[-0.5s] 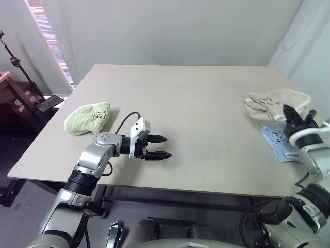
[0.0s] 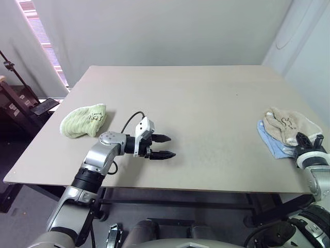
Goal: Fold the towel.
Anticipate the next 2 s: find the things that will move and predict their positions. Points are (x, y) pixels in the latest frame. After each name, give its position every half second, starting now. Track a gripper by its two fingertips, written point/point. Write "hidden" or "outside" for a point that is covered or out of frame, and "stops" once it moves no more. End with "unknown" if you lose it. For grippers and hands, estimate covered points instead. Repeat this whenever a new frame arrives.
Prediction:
left gripper: (171, 139)/(176, 154) (171, 139)/(176, 154) (164, 136)/(170, 151) (157, 132)/(164, 147) (144, 131)/(152, 146)
right gripper: (298, 133)/(321, 135) (289, 133)/(296, 136) (260, 137)/(270, 132) (232, 140)/(243, 128) (206, 149)/(217, 130)

